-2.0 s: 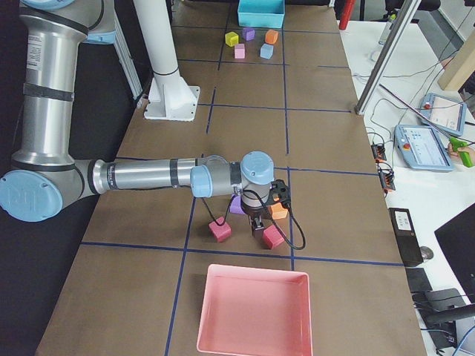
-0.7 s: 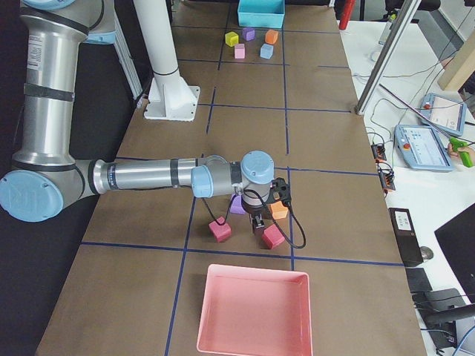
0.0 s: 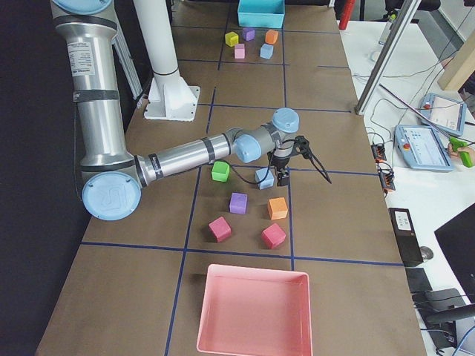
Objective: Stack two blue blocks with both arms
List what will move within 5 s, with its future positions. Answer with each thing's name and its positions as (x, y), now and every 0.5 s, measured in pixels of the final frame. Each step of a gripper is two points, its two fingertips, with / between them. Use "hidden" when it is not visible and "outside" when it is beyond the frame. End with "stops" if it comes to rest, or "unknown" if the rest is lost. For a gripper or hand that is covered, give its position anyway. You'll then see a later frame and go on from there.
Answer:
light blue block: (264, 178) (264, 178) (265, 167) (267, 150) (269, 132) (268, 116) (263, 102) stops
robot's left gripper: outside outside outside outside outside outside outside outside outside outside (270, 4)/(266, 9)
robot's right gripper: (272, 167)/(279, 185) (269, 164)/(275, 182) (265, 168)/(271, 184) (263, 172)/(268, 184) (271, 141)/(274, 151) (270, 104)/(270, 112) (265, 96)/(264, 104) (263, 97)/(261, 105) (262, 98)/(261, 106) (263, 97)/(261, 106) (269, 90)/(267, 103)

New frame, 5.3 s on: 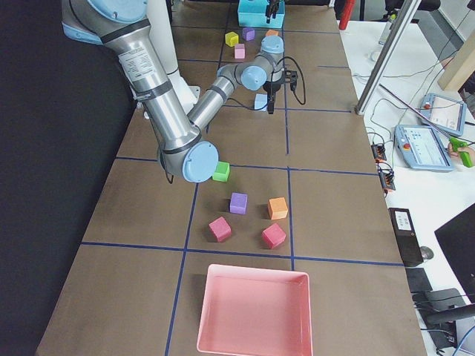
light blue block: hidden hidden hidden hidden hidden hidden (269, 75) (265, 87) (264, 89) stops
robot's left gripper: (273, 19)/(267, 23) (271, 40)/(264, 45) (268, 45)/(262, 51) (268, 48)/(262, 54) (269, 52)/(266, 56) (271, 59)/(269, 62) (268, 73)/(267, 77) (265, 86)/(264, 91) (264, 90)/(264, 95) stops
robot's right gripper: (272, 98)/(271, 113) (272, 108)/(272, 123) (270, 111)/(270, 125) (269, 111)/(269, 126) (270, 111)/(270, 126) (273, 121)/(274, 137) (275, 139)/(278, 157) (274, 144)/(278, 162) stops

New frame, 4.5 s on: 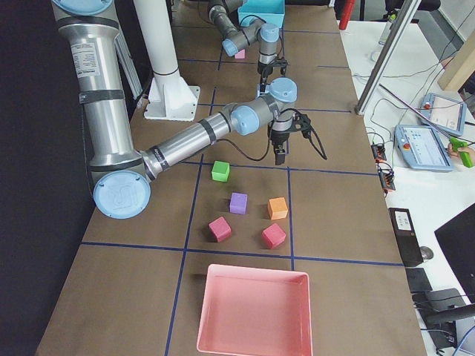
robot's left gripper: (263, 91)/(262, 96) (262, 91)/(261, 97) (261, 92)/(259, 97) (260, 92)/(259, 98) (262, 87)/(260, 97) (261, 58)/(259, 65) (273, 30)/(272, 38) (280, 8)/(276, 15) outside stops
robot's right gripper: (275, 145)/(278, 164) (275, 145)/(278, 164) (275, 146)/(278, 164) (275, 146)/(278, 165) (275, 148)/(278, 166) (275, 149)/(279, 167) (286, 159)/(291, 179) (294, 199)/(301, 225) (291, 213)/(298, 241) (291, 211)/(299, 238) (288, 215)/(294, 241)

